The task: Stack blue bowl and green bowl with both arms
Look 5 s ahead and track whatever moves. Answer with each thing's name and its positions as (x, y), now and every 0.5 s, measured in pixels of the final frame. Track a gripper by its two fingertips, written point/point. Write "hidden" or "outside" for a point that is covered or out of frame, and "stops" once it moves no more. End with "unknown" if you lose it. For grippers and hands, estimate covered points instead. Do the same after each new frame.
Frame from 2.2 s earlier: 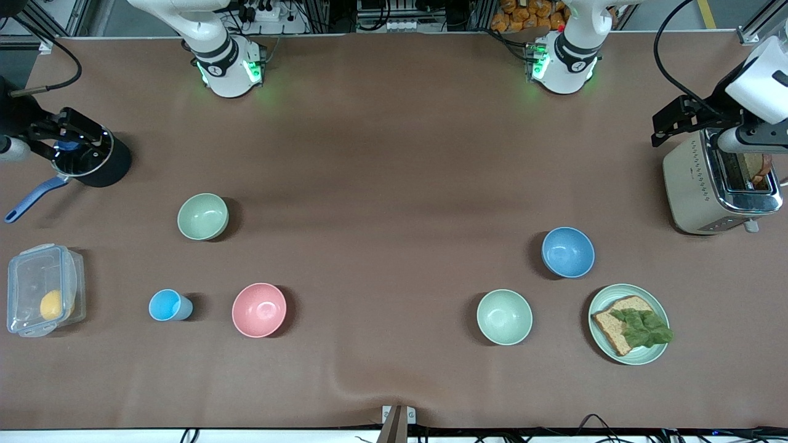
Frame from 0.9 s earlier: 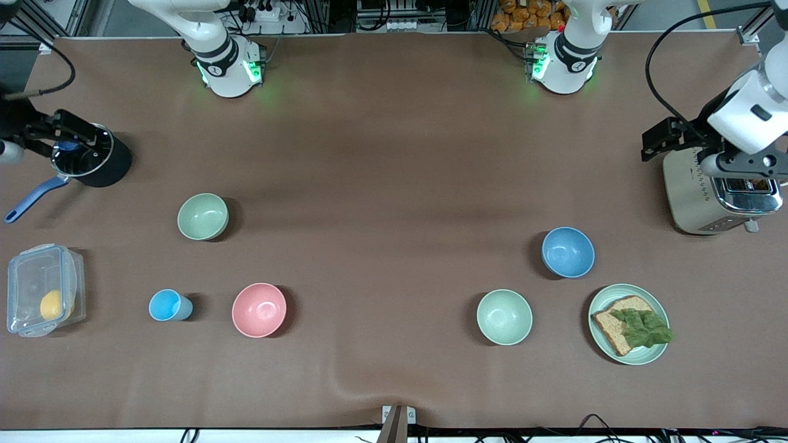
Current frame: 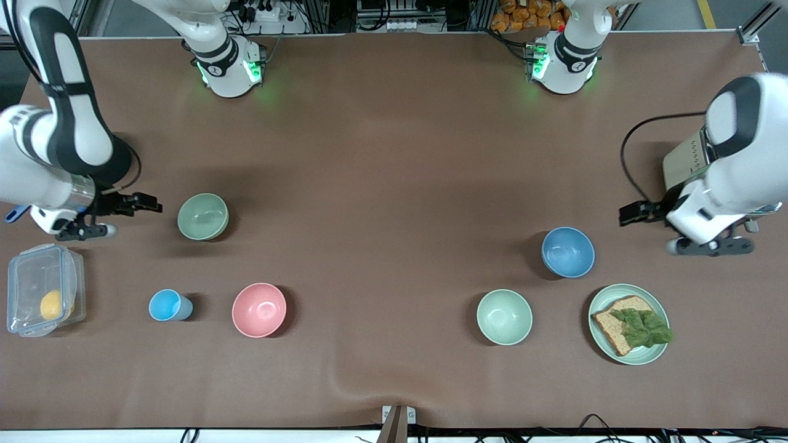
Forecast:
green bowl: (203, 217) (203, 217) (203, 217) (202, 218) (235, 223) (293, 223) (346, 223) (386, 224) stops
blue bowl: (568, 252) (568, 252) (568, 252) (568, 252) (568, 259) (551, 263) (514, 256) (471, 242) (442, 228) (420, 224) (404, 227)
robot's left gripper: (622, 223)/(663, 223) (590, 240)/(624, 239) (578, 252)/(610, 251) (570, 255)/(599, 254) (582, 259)/(588, 258) (578, 265)/(579, 265) (530, 255)/(531, 255) (487, 238)/(489, 237) (463, 225)/(465, 224) (437, 218)/(438, 217) (422, 220)/(424, 220)
robot's right gripper: (134, 213)/(160, 209) (160, 223)/(181, 218) (170, 224)/(183, 221) (180, 225)/(181, 224) (204, 229)/(205, 229) (268, 224)/(269, 224) (333, 224)/(334, 225) (364, 221)/(365, 222) (355, 225)/(370, 228) (333, 226)/(359, 243) (340, 221)/(357, 246)

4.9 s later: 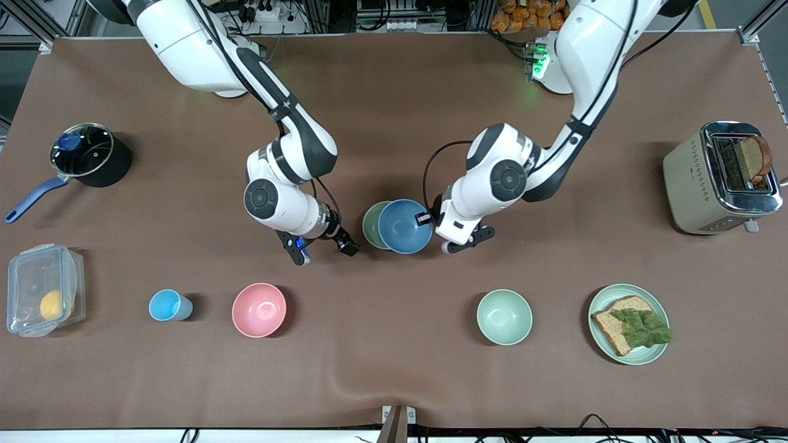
blue bowl: (405, 226) (397, 228) (393, 225) stops
robot's left gripper: (423, 220)/(425, 219) (415, 221)/(416, 221) (411, 218)/(413, 217) (409, 217)/(412, 216) (398, 223)/(421, 215) (418, 233)/(451, 224) (457, 231)/(494, 220) (492, 205)/(536, 199) (585, 162)/(638, 161) (640, 133)/(697, 134) (635, 137)/(689, 138)
robot's right gripper: (340, 221)/(357, 246) (346, 222)/(359, 249) (350, 221)/(363, 248) (351, 221)/(363, 248) (352, 221)/(363, 249) (354, 221)/(365, 249) (333, 224)/(348, 252) (271, 216)/(294, 237) (173, 203)/(205, 212) (69, 186)/(113, 188) (21, 163)/(73, 160)

